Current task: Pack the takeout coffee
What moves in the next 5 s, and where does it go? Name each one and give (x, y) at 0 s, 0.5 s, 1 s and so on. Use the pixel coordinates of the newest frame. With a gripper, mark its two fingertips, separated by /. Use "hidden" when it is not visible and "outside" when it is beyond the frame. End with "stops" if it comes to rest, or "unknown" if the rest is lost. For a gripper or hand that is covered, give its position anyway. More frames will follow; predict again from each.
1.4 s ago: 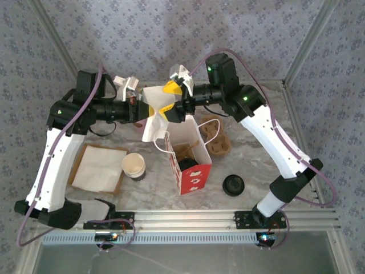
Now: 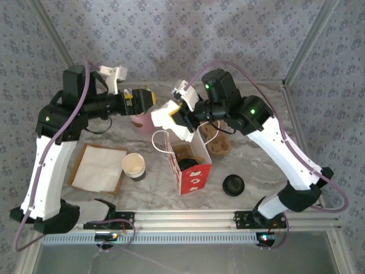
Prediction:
white paper napkin: (172, 120) (184, 130) (183, 144) (182, 151) (184, 153) (184, 153) (184, 153) (184, 153) (185, 152) (186, 151) (186, 150)
robot's left gripper: (137, 100)/(154, 98) (122, 116)/(142, 113) (122, 120)/(142, 117) (122, 122)/(142, 118) (123, 122)/(142, 118) (115, 125)/(133, 121) (117, 136)/(128, 133) (133, 139)/(139, 136) (154, 136)/(159, 134) (164, 127)/(169, 125) (149, 122)/(159, 118)
robot's right gripper: (170, 116)/(171, 115) (183, 125)/(183, 125) (176, 135)/(177, 134) (173, 138)/(178, 135) (172, 134)/(179, 131) (171, 128)/(185, 121) (196, 124)/(212, 116) (227, 143)/(241, 142) (221, 163)/(231, 164) (216, 162)/(226, 163) (225, 152)/(240, 153)

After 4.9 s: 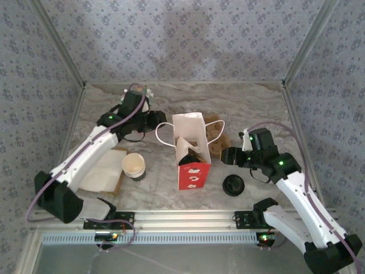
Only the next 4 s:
robot's left gripper: (158, 123)/(165, 120) (108, 132)/(130, 124) (80, 151)/(101, 137) (79, 156)/(97, 143) (83, 144)/(101, 136) (93, 136)/(113, 131) (100, 134)/(120, 131) (102, 134)/(121, 131) (104, 133)/(123, 131)
robot's right gripper: (222, 156)/(235, 157) (235, 144)/(256, 145) (252, 141)/(274, 146) (270, 141)/(289, 152) (260, 135)/(279, 144) (247, 130)/(267, 133) (246, 130)/(266, 132) stops

